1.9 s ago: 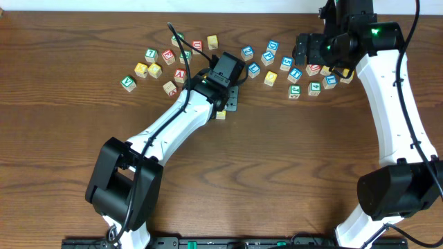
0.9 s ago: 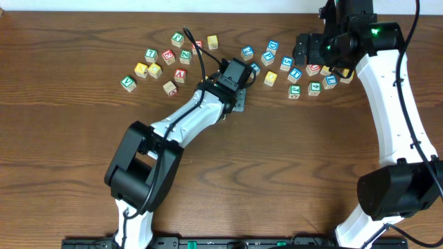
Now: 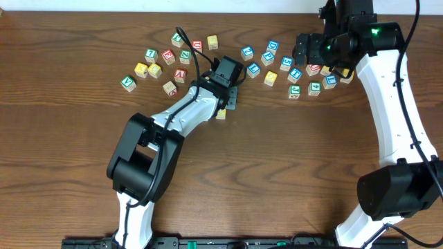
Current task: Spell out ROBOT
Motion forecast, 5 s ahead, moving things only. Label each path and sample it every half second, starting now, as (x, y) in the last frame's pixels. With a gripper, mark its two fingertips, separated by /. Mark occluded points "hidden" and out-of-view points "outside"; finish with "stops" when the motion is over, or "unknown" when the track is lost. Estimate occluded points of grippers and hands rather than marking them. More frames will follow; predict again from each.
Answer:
robot's left gripper: (219, 95)/(220, 96) (217, 99)/(218, 99) (220, 102)/(221, 102) (218, 105)/(220, 105) (220, 102)/(221, 102) (232, 111)/(233, 111) (231, 119)/(232, 120) (228, 118)/(229, 119) (229, 115)/(230, 116) (228, 115)/(229, 115) (225, 113)/(226, 113)

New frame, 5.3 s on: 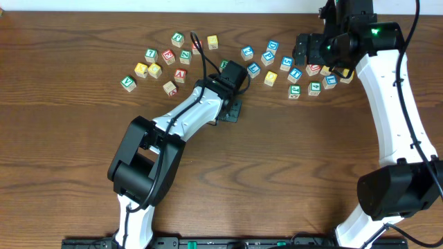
robot's left gripper: (222, 111)/(224, 112) (219, 110)/(220, 110) (216, 108)/(218, 108) (216, 107)/(217, 107) (215, 91)/(216, 91) (207, 92)/(208, 92) (209, 97)/(210, 97) (208, 100)/(209, 100) (207, 103)/(208, 103) stops

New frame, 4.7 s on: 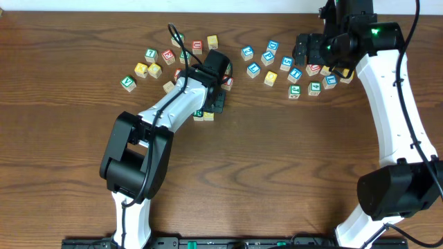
robot's left gripper: (206, 104)/(207, 104) (206, 104)/(207, 104) (206, 105)/(207, 105) (207, 101)/(208, 101) (200, 74)/(208, 75) (157, 71)/(170, 70) (141, 71)/(165, 69) (128, 71)/(162, 68) (131, 68)/(156, 65) (115, 69)/(147, 64) (107, 72)/(145, 66)
robot's right gripper: (295, 53)/(330, 56) (295, 53)/(330, 56) (295, 53)/(330, 56) (295, 53)/(330, 56) (295, 53)/(330, 56) (295, 54)/(330, 56) (287, 47)/(321, 50) (286, 58)/(319, 63) (258, 52)/(283, 53) (223, 40)/(244, 41) (218, 59)/(235, 61)

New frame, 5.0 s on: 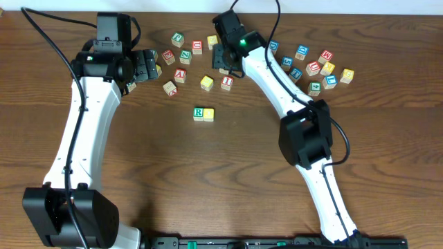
green B block: (225, 66) hidden hidden hidden (244, 84) (237, 106) (230, 114) (226, 116) (229, 116) stops
robot's right gripper: (218, 59)/(235, 61) (219, 63)/(232, 65) (224, 61)/(231, 62) (228, 61)/(236, 61) (245, 73)/(252, 73) (231, 102)/(238, 101) (225, 110)/(232, 109) (218, 112)/(229, 111) (230, 109)/(241, 108) (242, 115)/(249, 115) (241, 119)/(248, 119)

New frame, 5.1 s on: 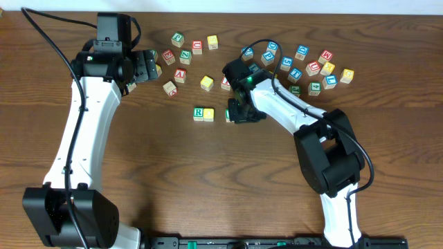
green B block: (230, 116) (230, 116) (227, 116) (224, 116) (222, 116) (220, 116) (219, 116) (218, 116) (217, 116) hidden hidden
robot's right gripper: (240, 118)/(247, 118) (239, 113)/(247, 112) (233, 114)/(240, 114) (229, 112)/(237, 112) (232, 117)/(239, 117) (228, 116)/(236, 116) (227, 115)/(234, 115) (225, 115)/(233, 115) (232, 123)/(234, 122) (223, 124)/(223, 124) (220, 123)/(220, 123)

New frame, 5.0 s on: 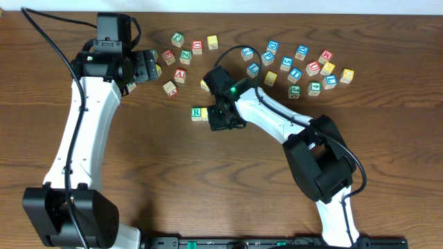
yellow O block: (206, 114) (206, 114) (206, 114) (206, 114) (206, 114) (206, 114) (206, 114) (206, 114) (207, 114) (210, 115) (217, 116)
green R block: (196, 114) (196, 114) (196, 114) (196, 114) (196, 114) (196, 114) (196, 114) (196, 114) (197, 115) (200, 115) (207, 116)
green B block: hidden hidden (217, 114) (217, 114) (217, 114) (217, 114) (217, 114) (217, 114) (218, 114) (221, 115) (228, 117)
robot's left gripper: (108, 72)/(144, 66) (108, 72)/(144, 66) (108, 72)/(144, 66) (127, 70)/(143, 68) (166, 93)/(168, 92) (176, 101)/(177, 101) (187, 107)/(188, 106) (188, 109)/(189, 109) (188, 112)/(189, 112) (194, 111)/(195, 111) (199, 111)/(200, 111)
robot's right gripper: (220, 123)/(220, 123) (232, 116)/(232, 116) (236, 104)/(236, 104) (249, 105)/(249, 105) (241, 103)/(241, 103) (231, 109)/(231, 109) (231, 108)/(231, 108) (231, 108)/(231, 108) (232, 108)/(232, 108) (232, 109)/(232, 109) (233, 112)/(233, 112)

